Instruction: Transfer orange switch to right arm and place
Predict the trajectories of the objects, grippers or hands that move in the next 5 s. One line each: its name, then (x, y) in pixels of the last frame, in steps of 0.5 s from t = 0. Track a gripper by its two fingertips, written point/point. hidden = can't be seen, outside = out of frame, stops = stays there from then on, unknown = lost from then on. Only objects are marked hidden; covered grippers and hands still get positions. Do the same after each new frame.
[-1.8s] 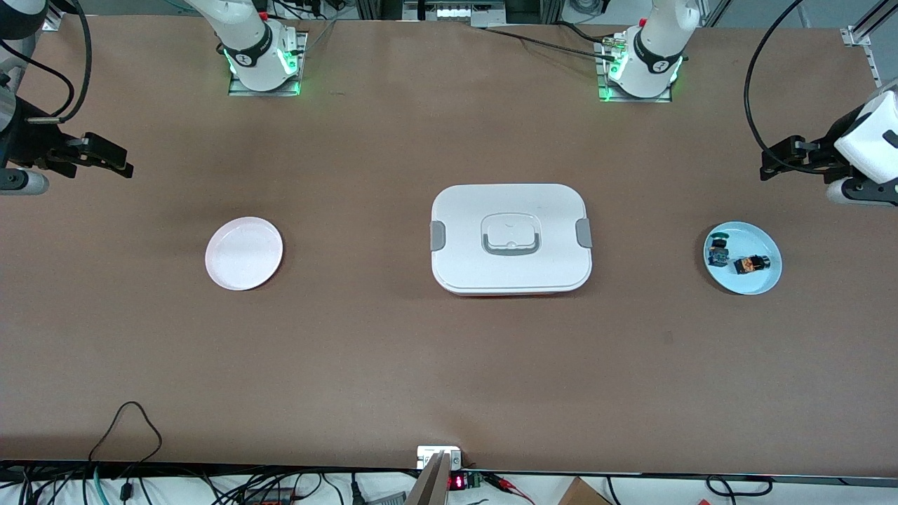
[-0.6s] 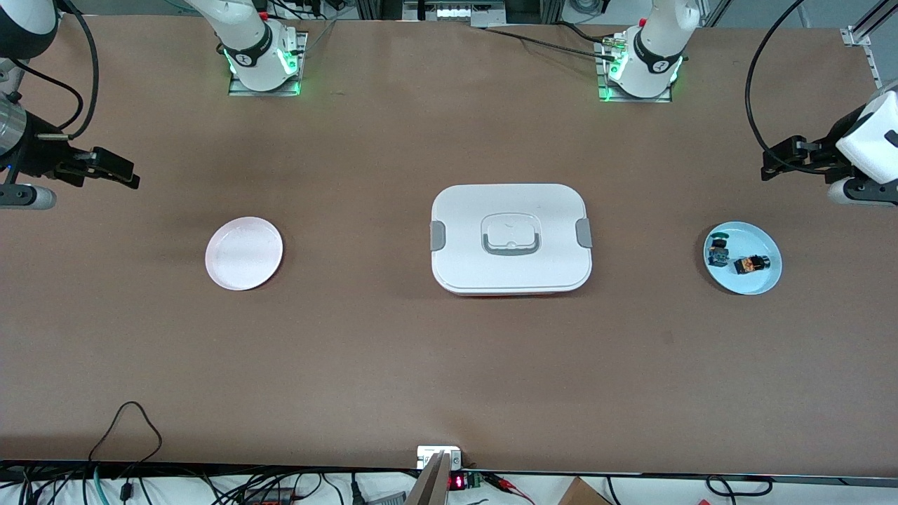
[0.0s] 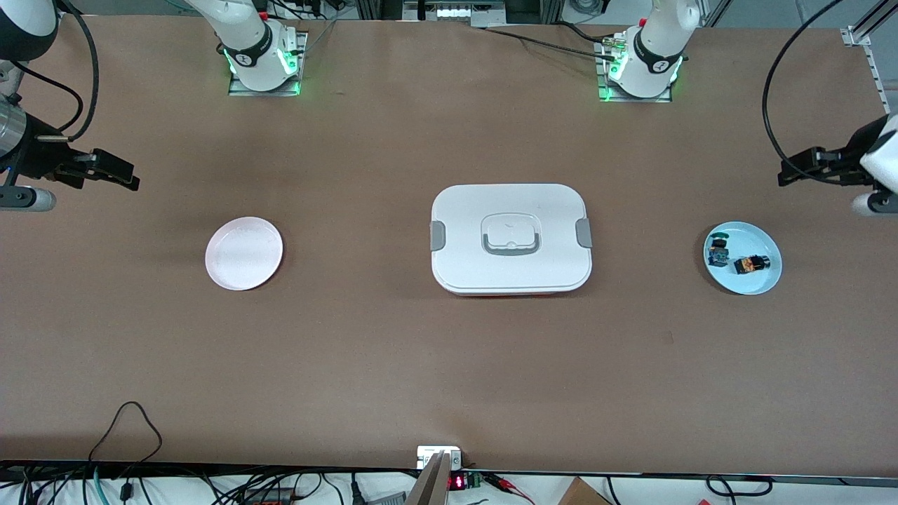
orange and black switch: (752, 264) (752, 264) (752, 264) (752, 264) (752, 264) (752, 264) (756, 264) (760, 265) (765, 265) (757, 250) (697, 230)
robot's left gripper: (782, 182)/(839, 182) (776, 247)/(824, 243) (758, 287)/(800, 283) (743, 283)/(783, 279) (742, 277)/(779, 273) (741, 272)/(777, 267) (735, 269)/(771, 265) (737, 268)/(765, 267) (756, 274)/(786, 274) (759, 259)/(793, 263) (686, 227)/(716, 242)
robot's right gripper: (84, 183)/(134, 185) (83, 183)/(133, 185) (77, 183)/(129, 183) (83, 177)/(136, 177) (88, 170)/(140, 169) (87, 165)/(139, 164) (85, 165)/(138, 164) (86, 165)/(139, 164) (89, 165)/(141, 165) (91, 165)/(143, 164) (99, 167)/(151, 166)

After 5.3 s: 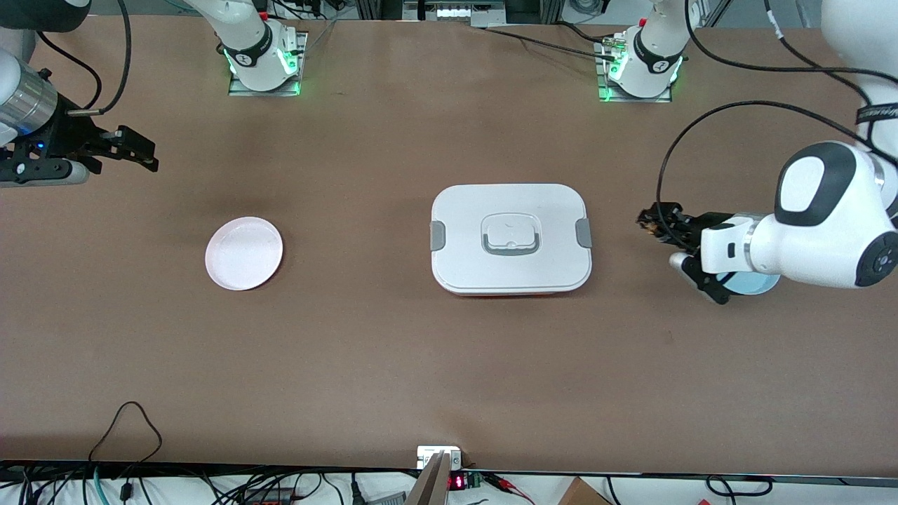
orange and black switch: (651, 222) (573, 217) (495, 212) (429, 208) stops
robot's left gripper: (641, 216)/(660, 235) (572, 208)/(572, 238) (464, 199)/(455, 235) (430, 189)/(422, 224) (431, 192)/(423, 227) (427, 189)/(420, 224) stops
robot's right gripper: (101, 169)/(153, 167) (106, 175)/(156, 174) (130, 170)/(176, 167) (185, 150)/(218, 143) (248, 157)/(264, 150) (276, 167)/(283, 166) (328, 180)/(337, 180) (365, 197)/(371, 201) (391, 202)/(391, 208) (408, 200)/(409, 207) (414, 200)/(413, 209)

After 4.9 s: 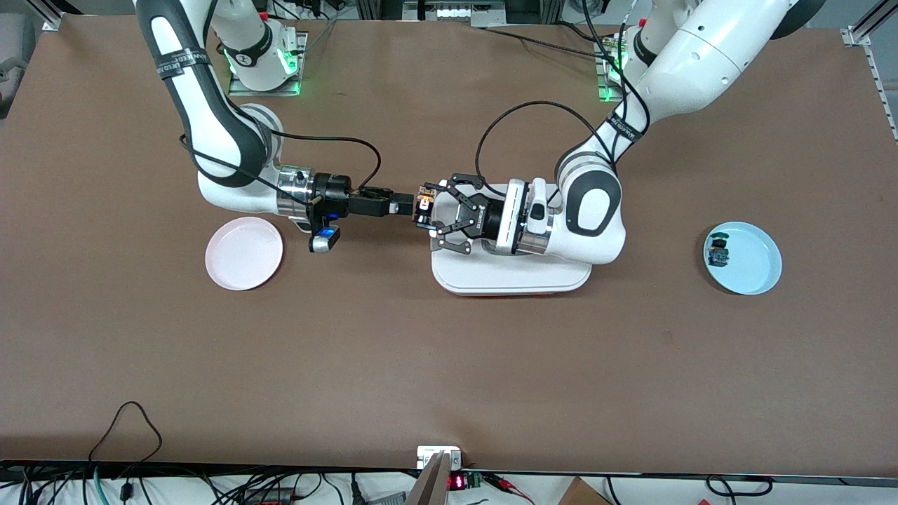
orange and black switch: (425, 208) (425, 208) (425, 208) (425, 208) (425, 208) (423, 206) (420, 205) (416, 206) (396, 211) (353, 209) (300, 202)
robot's left gripper: (424, 188)/(417, 224) (424, 189)/(417, 224) (424, 189)/(417, 224) (424, 189)/(417, 224) (424, 189)/(417, 224) (422, 187)/(415, 222) (422, 186)/(415, 227) (432, 191)/(425, 239) (473, 195)/(462, 244) (518, 192)/(507, 238) (560, 182)/(561, 224)
robot's right gripper: (412, 200)/(412, 208) (422, 201)/(421, 210) (424, 201)/(423, 211) (425, 203)/(425, 212) (437, 197)/(438, 203) (438, 197)/(439, 200) (435, 198)/(435, 201) (433, 199)/(432, 202) (414, 206)/(412, 210) (367, 204)/(368, 205) (307, 196)/(312, 195)

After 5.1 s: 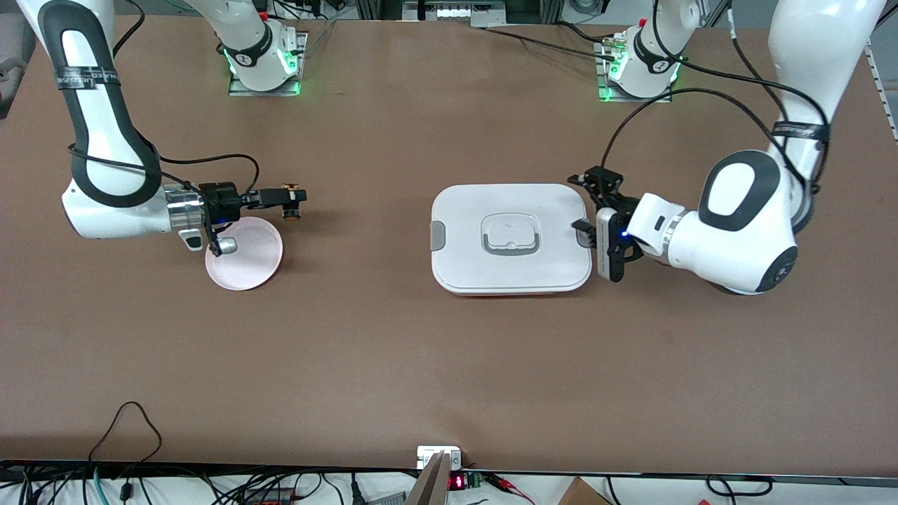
orange and black switch: (292, 201) (255, 203) (231, 218) (227, 238) (233, 249) (246, 251) stops
robot's left gripper: (570, 180)/(573, 221) (626, 174)/(651, 207) (655, 198)/(702, 215) (696, 217)/(752, 220) (755, 205)/(814, 208) (750, 193)/(809, 197) (747, 190)/(805, 193) (746, 183)/(804, 186) stops
robot's right gripper: (301, 196)/(306, 194) (256, 196)/(266, 190) (217, 221)/(228, 210) (216, 247)/(227, 234) (218, 260)/(227, 246) (234, 266)/(241, 251) (235, 266)/(241, 251) (238, 263)/(244, 248) (231, 272)/(243, 240) (219, 275)/(234, 240) (193, 270)/(212, 233)

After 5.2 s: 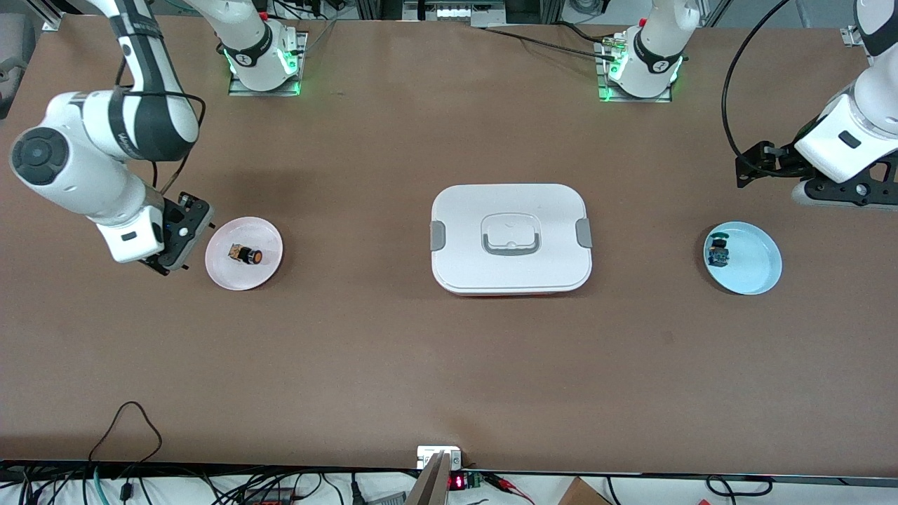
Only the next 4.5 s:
robot's right gripper: (182, 264)/(207, 227) (168, 245)/(208, 219) (172, 218)/(215, 211) (94, 218)/(140, 219) (40, 182)/(96, 186) (55, 190)/(108, 196) (48, 173)/(102, 179) (54, 170)/(108, 173) stops

